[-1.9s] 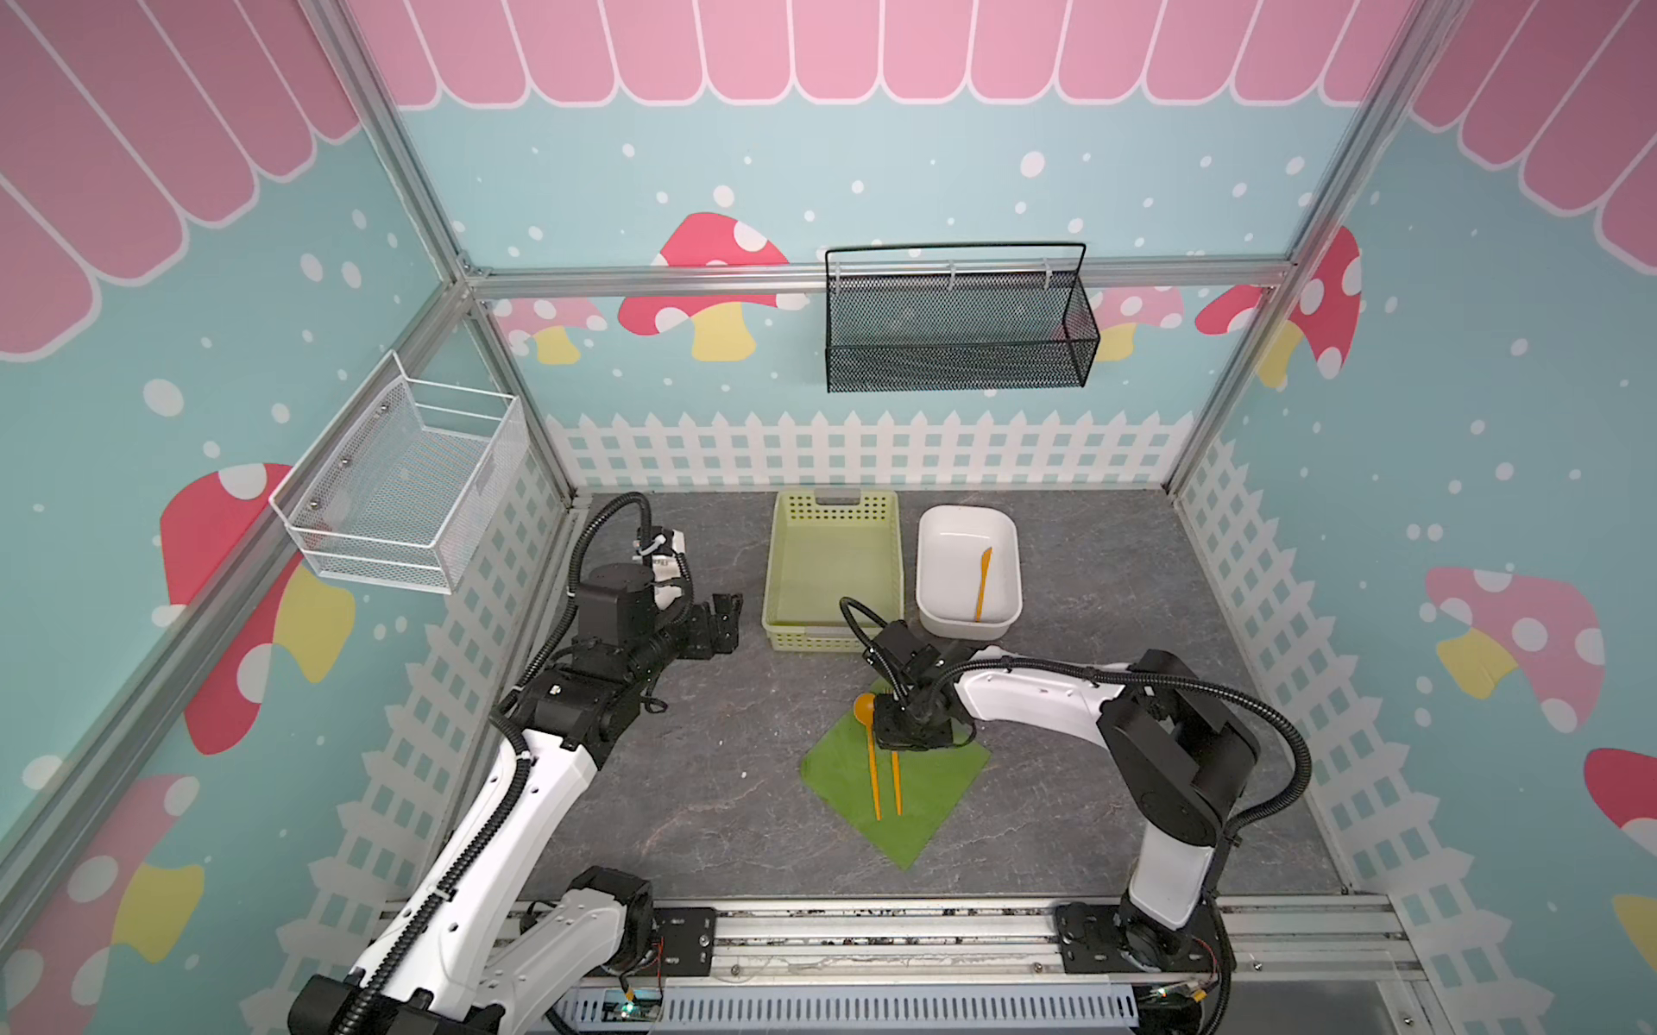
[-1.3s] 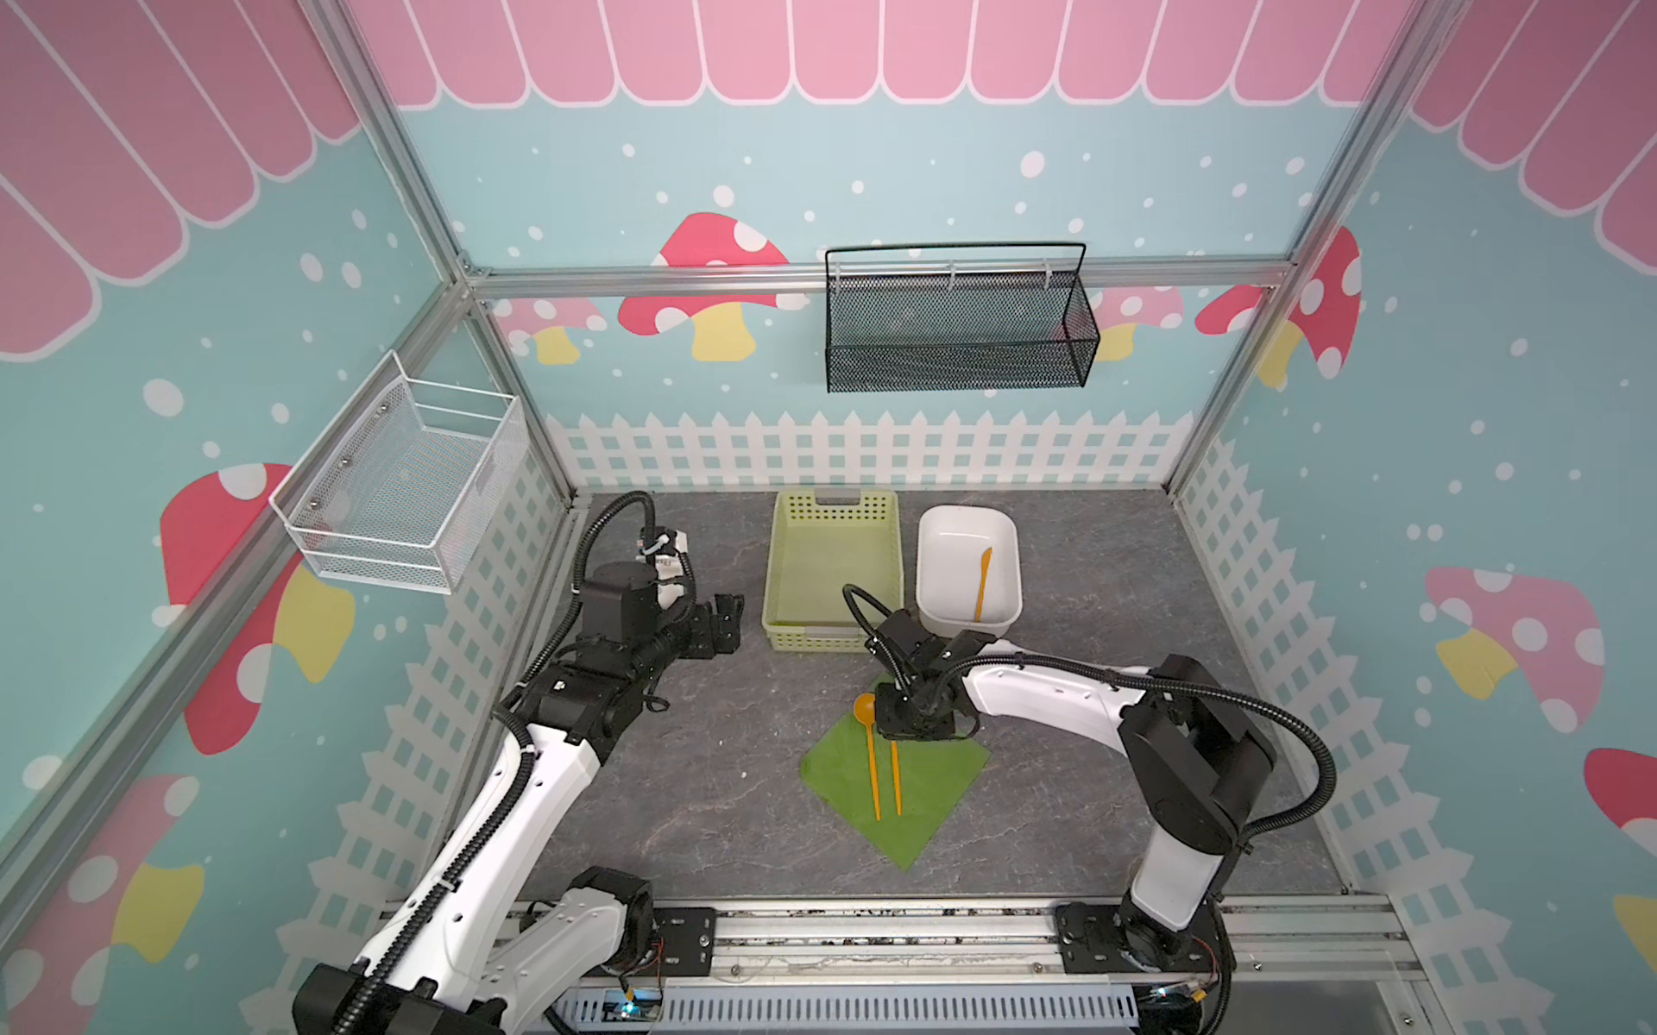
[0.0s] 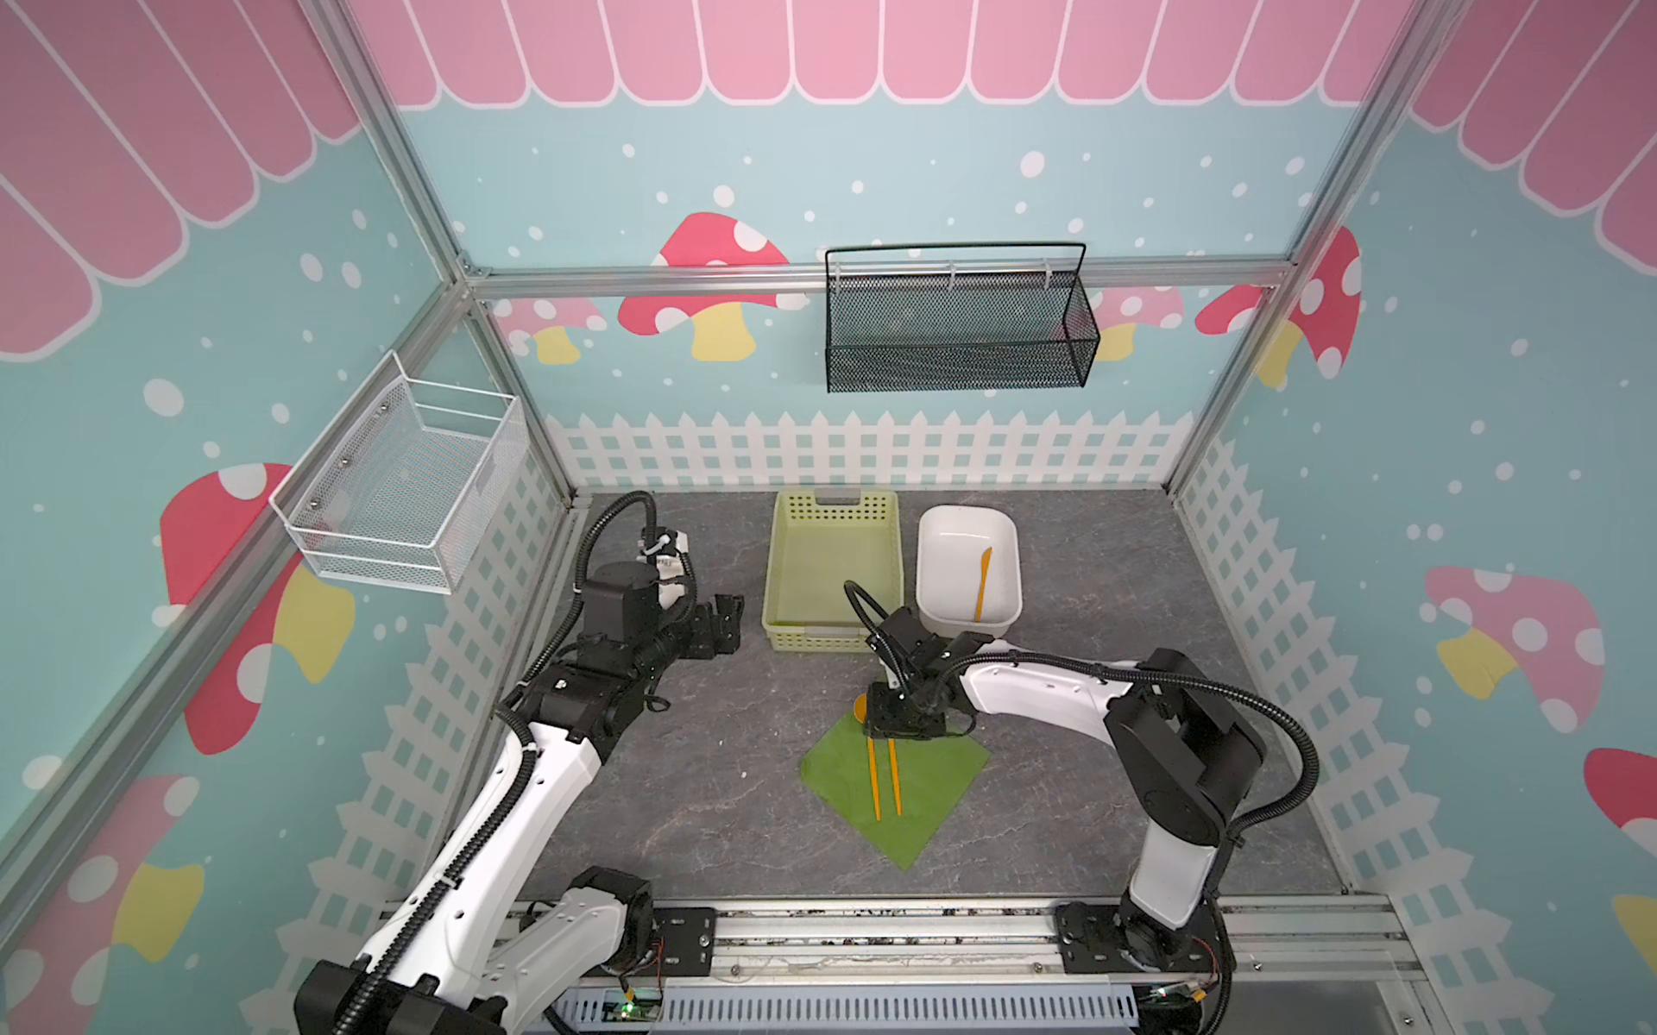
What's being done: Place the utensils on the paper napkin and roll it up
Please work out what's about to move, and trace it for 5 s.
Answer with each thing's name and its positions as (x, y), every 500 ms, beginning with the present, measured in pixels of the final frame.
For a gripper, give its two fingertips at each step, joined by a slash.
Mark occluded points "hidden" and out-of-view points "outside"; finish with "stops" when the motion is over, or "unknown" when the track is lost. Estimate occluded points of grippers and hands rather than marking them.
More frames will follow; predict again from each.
robot's right gripper: (865, 729)/(893, 730) (868, 724)/(896, 726) (895, 649)/(919, 651) (951, 591)/(973, 594) (976, 583)/(993, 586) (975, 591)/(990, 594) (974, 591)/(985, 593) (976, 591)/(983, 593) (978, 591)/(982, 592) (980, 582)/(983, 583) (984, 573)/(987, 574)

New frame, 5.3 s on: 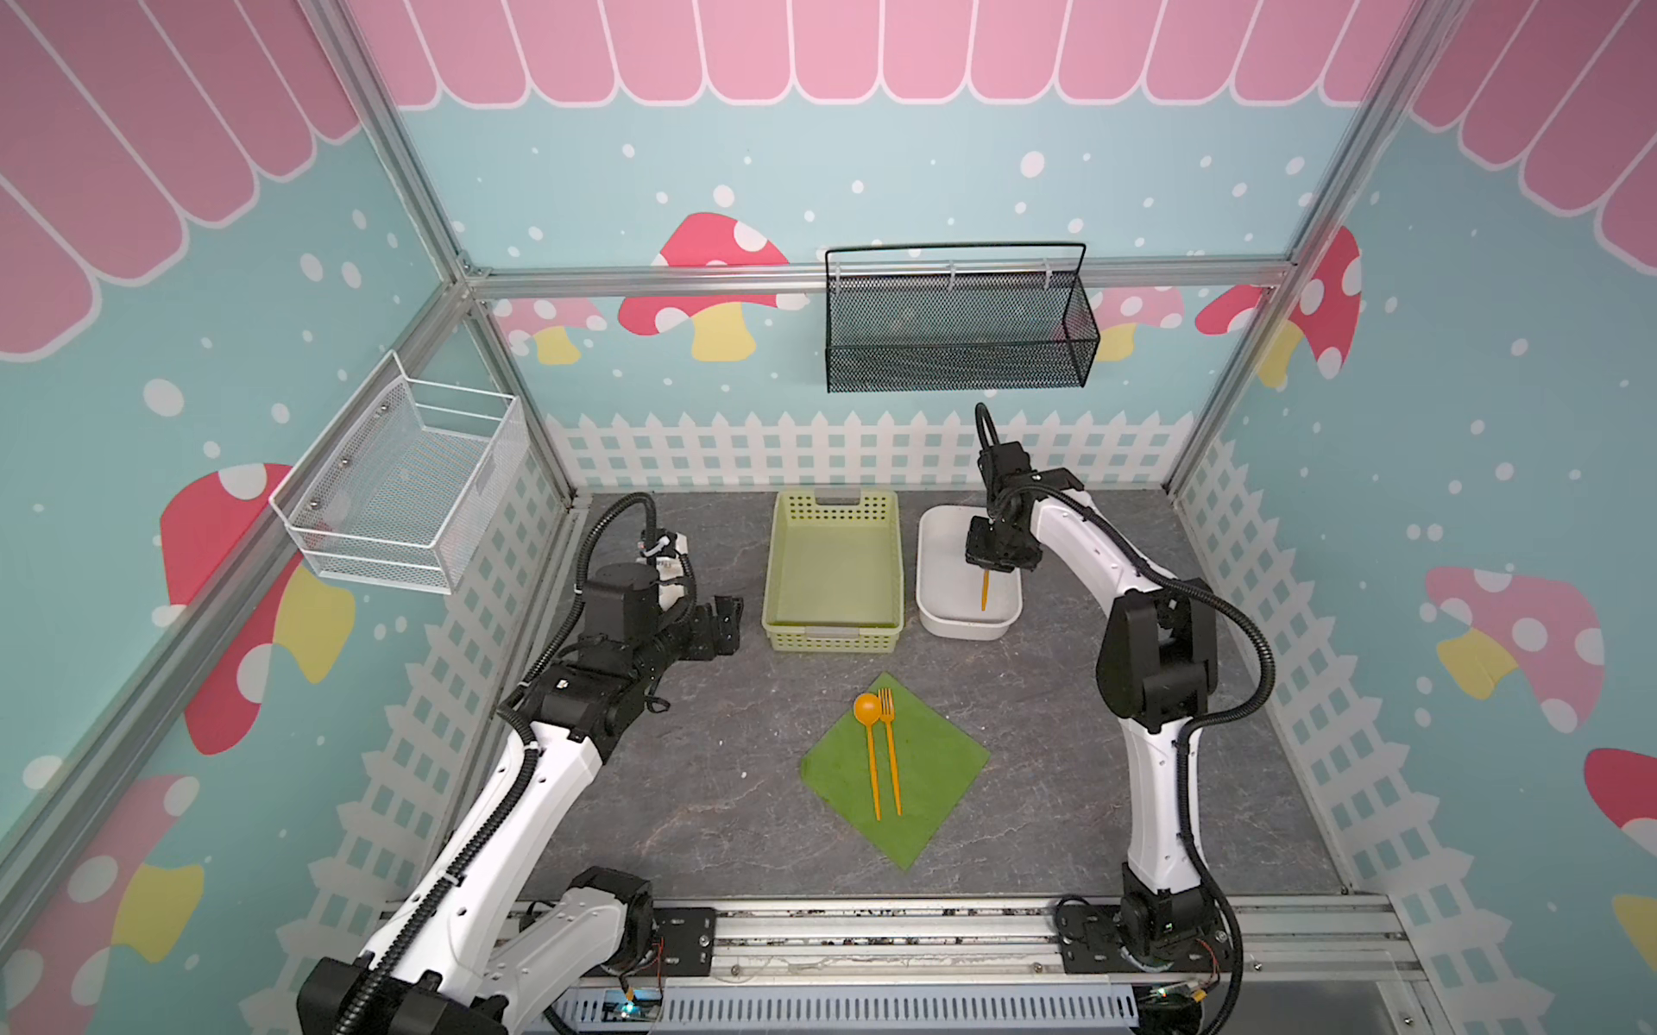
orange plastic knife: (989, 564) (987, 564) (982, 604) (968, 660) (950, 706) (932, 745) (919, 744) stops
robot's right gripper: (987, 563)/(990, 564) (988, 561)/(992, 561) (982, 605)/(986, 605) (965, 658)/(968, 659) (956, 728)/(959, 728) (930, 747)/(933, 747) (916, 748)/(919, 748) stops

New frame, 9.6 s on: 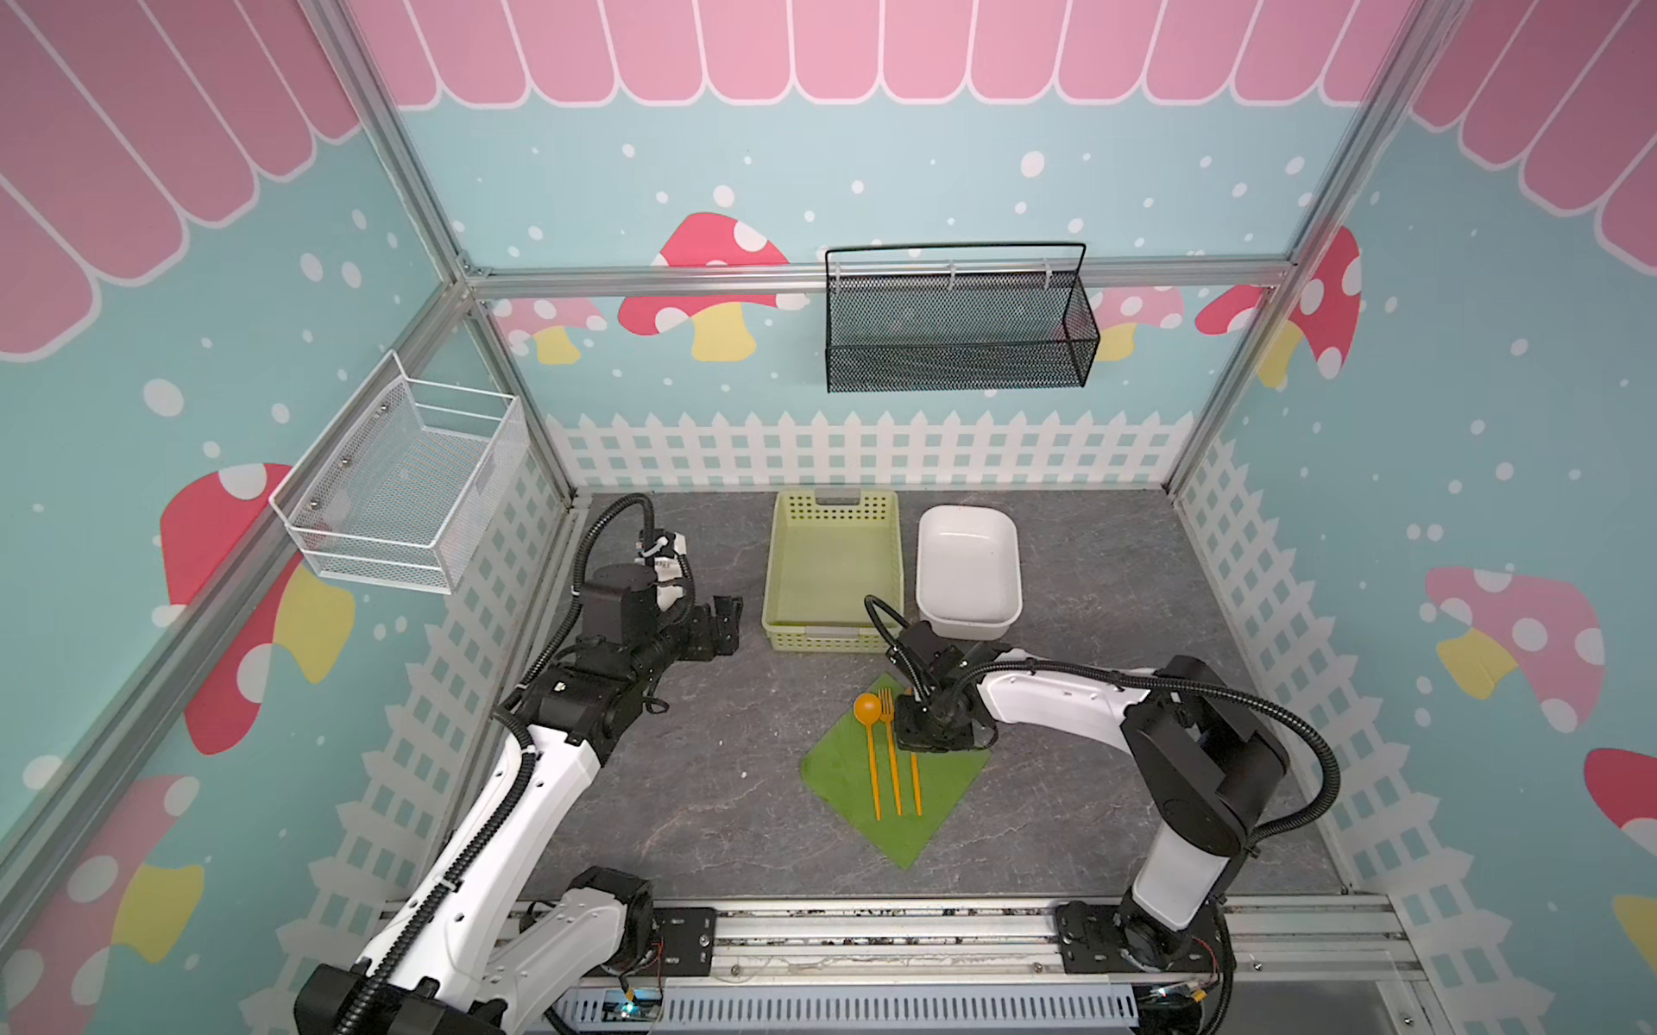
robot's left gripper: (674, 600)/(738, 601) (676, 600)/(738, 601) (733, 624)/(782, 628) (811, 660)/(841, 663) (828, 721)/(839, 721) (835, 741)/(841, 740) (830, 749)/(836, 749) stops
robot's right gripper: (909, 742)/(914, 742) (905, 736)/(922, 736) (918, 725)/(937, 721) (913, 746)/(925, 731) (896, 798)/(899, 776) (905, 864)/(898, 824) (912, 871)/(902, 824) (907, 863)/(897, 818) (901, 864)/(894, 837) stops

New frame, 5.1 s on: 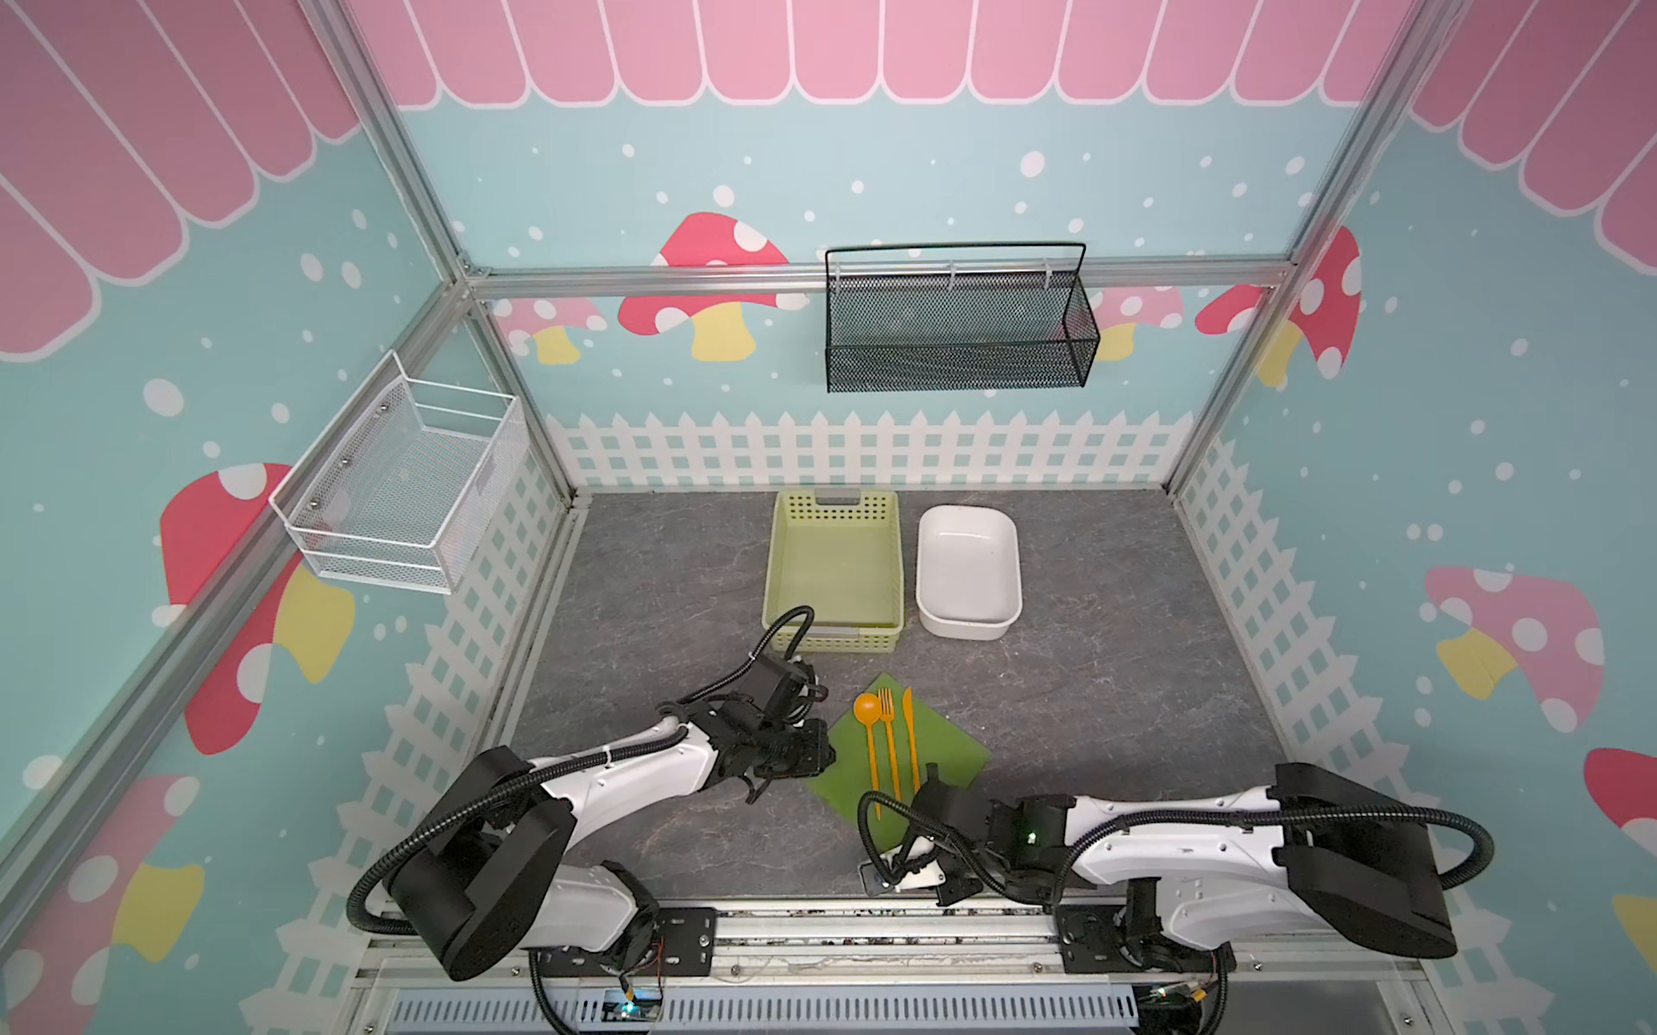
robot's left gripper: (829, 758)/(834, 758) (835, 760)/(839, 759) (838, 765)/(842, 765) (833, 776)/(837, 776) (835, 775)/(838, 775) (859, 800)/(862, 801) (851, 811)/(853, 811) stops
robot's right gripper: (905, 867)/(900, 849) (902, 858)/(902, 856) (900, 847)/(899, 845) (893, 815)/(893, 814) (894, 793)/(894, 791) (890, 794)/(890, 793) (891, 791)/(891, 789) (897, 785)/(897, 784) stops

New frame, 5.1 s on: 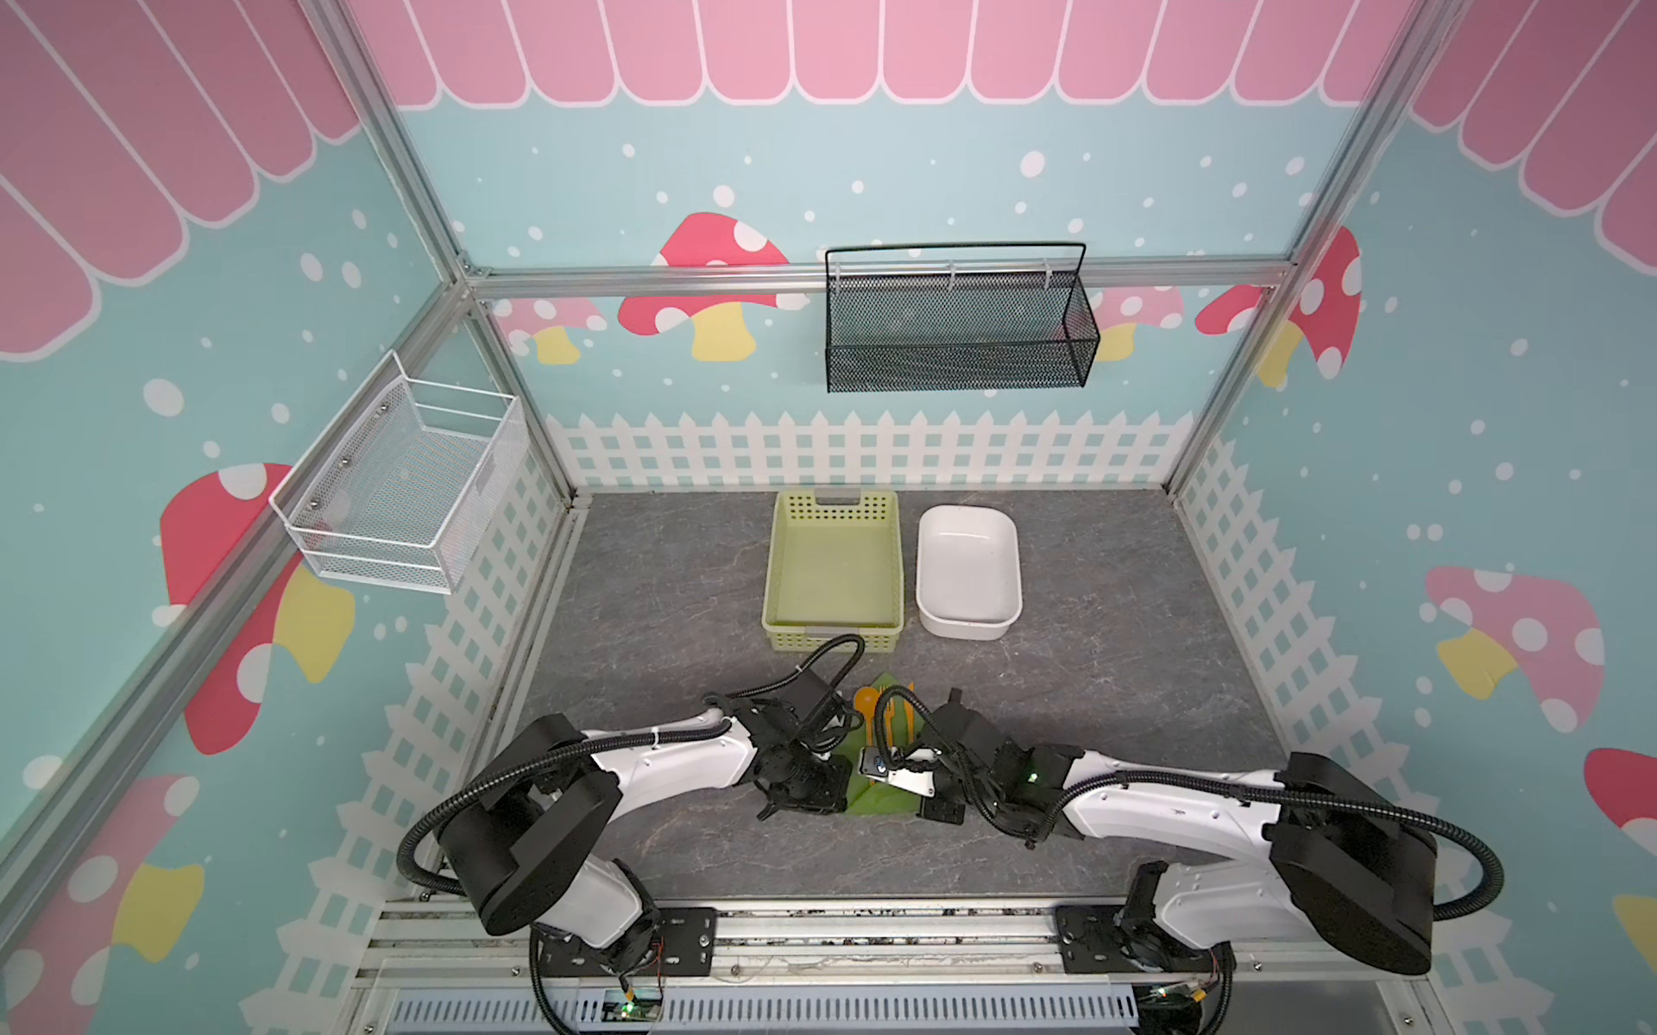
robot's right gripper: (897, 773)/(898, 771) (899, 772)/(899, 770) (899, 771)/(899, 769) (898, 770)/(898, 768) (900, 768)/(902, 756) (897, 745)/(906, 737) (886, 806)/(887, 806) (875, 805)/(876, 804) (902, 799)/(903, 798) (926, 800)/(927, 800) (927, 798)/(928, 798)

